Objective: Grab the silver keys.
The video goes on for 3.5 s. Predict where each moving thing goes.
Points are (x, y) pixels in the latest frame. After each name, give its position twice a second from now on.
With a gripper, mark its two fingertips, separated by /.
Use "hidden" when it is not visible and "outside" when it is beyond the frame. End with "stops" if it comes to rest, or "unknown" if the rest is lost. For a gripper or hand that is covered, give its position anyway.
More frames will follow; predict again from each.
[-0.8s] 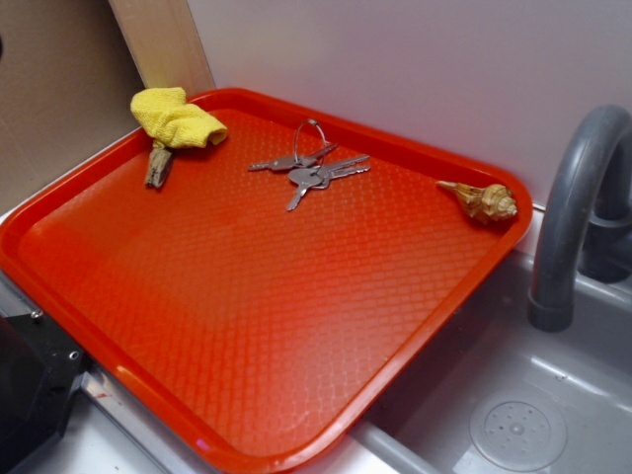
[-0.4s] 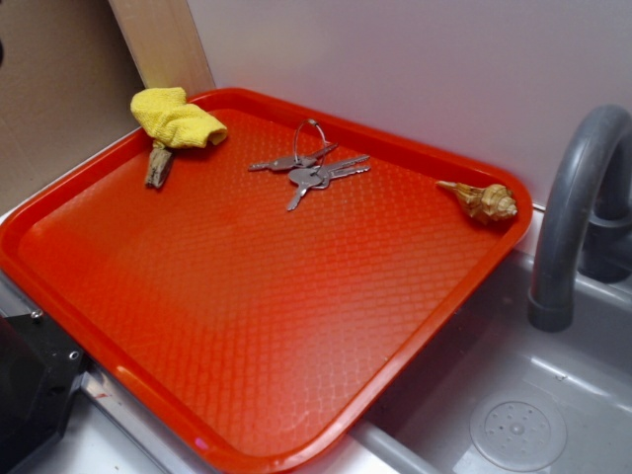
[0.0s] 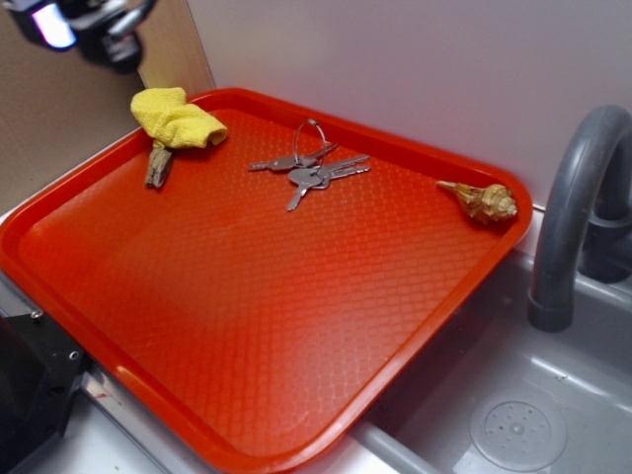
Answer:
robot's right gripper: (67, 46)/(117, 62) (139, 63)/(211, 53) (188, 85)/(254, 46) (239, 118)/(302, 87) (265, 133)/(328, 105) (274, 151)/(338, 126) (283, 157)/(339, 139) (305, 158)/(327, 152)

